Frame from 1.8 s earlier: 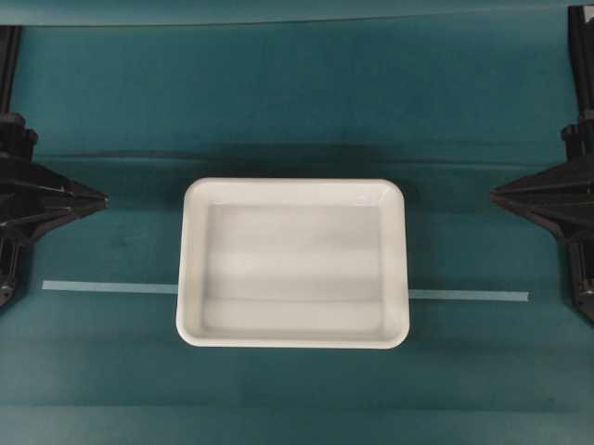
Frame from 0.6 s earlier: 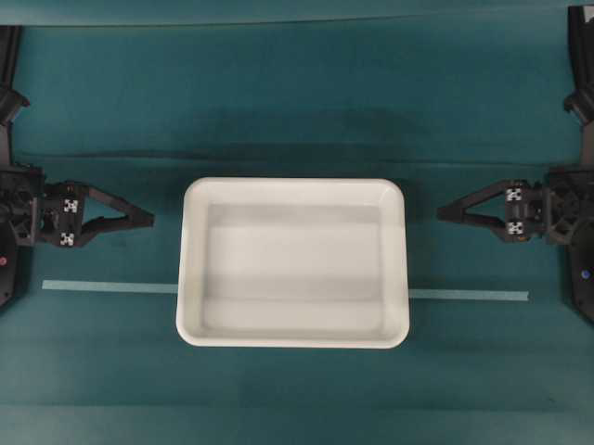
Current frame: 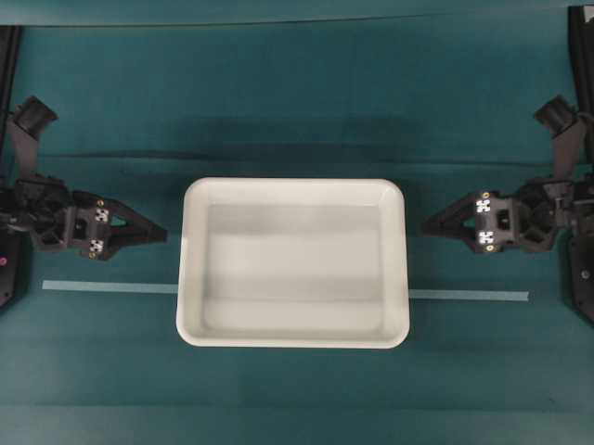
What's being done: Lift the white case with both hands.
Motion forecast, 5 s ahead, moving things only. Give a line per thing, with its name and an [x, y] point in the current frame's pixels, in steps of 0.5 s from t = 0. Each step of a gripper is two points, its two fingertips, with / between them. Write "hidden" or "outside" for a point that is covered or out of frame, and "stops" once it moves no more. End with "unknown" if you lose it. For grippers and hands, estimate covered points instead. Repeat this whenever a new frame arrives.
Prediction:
white rectangular case: [293, 262] [293, 262] [293, 262] [293, 262] [293, 262] [295, 264] [299, 267] [306, 268] [304, 263] [306, 251] [311, 224]
robot's left gripper: [156, 225]/[176, 233] [159, 242]/[183, 252] [178, 254]/[205, 267] [179, 250]/[206, 261] [180, 249]/[201, 258] [190, 252]/[194, 254] [191, 255]/[195, 255] [205, 257]/[208, 257] [187, 248]/[191, 248] [189, 237]/[193, 237] [173, 208]/[176, 207]
robot's right gripper: [417, 228]/[440, 225] [401, 246]/[430, 249] [390, 249]/[422, 251] [374, 249]/[407, 253] [377, 250]/[404, 256] [391, 260]/[397, 262] [395, 262]/[401, 264] [412, 267]/[418, 269] [410, 259]/[416, 262] [424, 253]/[429, 256] [453, 217]/[457, 222]

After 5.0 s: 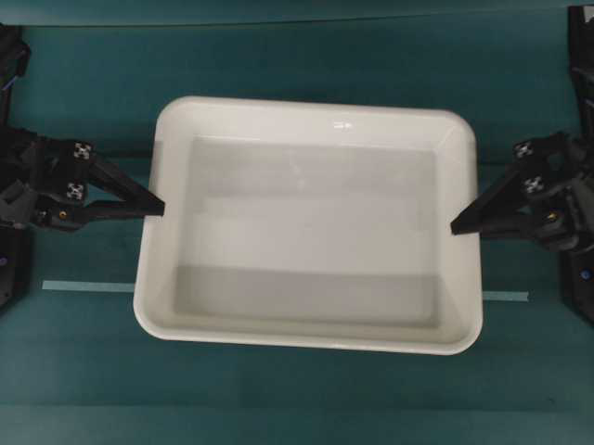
white rectangular case: [311, 224] [323, 197] [332, 191] [339, 188] [330, 230] [321, 250] [310, 264] [298, 269] stops
robot's left gripper: [174, 209]/[176, 207] [165, 182]/[167, 180] [169, 165]/[171, 161] [174, 169]/[176, 166] [196, 222]/[200, 220] [192, 247]/[197, 246] [187, 261]/[191, 260] [178, 268]/[182, 267] [182, 269]/[186, 268] [183, 267]/[188, 267] [178, 266]/[195, 266]
robot's right gripper: [452, 218]/[457, 222] [489, 181]/[491, 189] [514, 170]/[516, 179] [516, 172]/[517, 180] [466, 225]/[471, 229] [441, 244]/[446, 247] [419, 260]/[426, 262] [404, 264]/[411, 265] [403, 268]/[411, 268] [403, 267]/[410, 268] [384, 268]/[425, 271]

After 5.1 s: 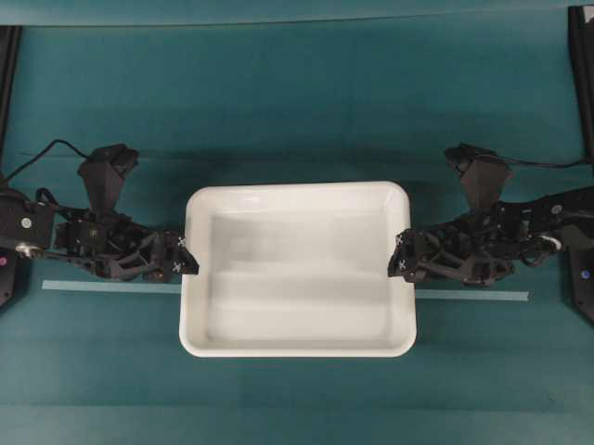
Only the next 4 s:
robot's left gripper: [169, 266]/[197, 267] [173, 264]/[213, 269] [156, 249]/[188, 260] [144, 232]/[161, 252] [128, 209]/[128, 249] [94, 177]/[75, 240] [42, 147]/[12, 226] stops
robot's right gripper: [381, 268]/[425, 271] [381, 268]/[424, 271] [384, 240]/[417, 241] [405, 219]/[424, 211] [441, 212]/[443, 178] [516, 206]/[504, 137] [583, 212]/[561, 134] [591, 217]/[567, 138] [590, 219]/[566, 140]

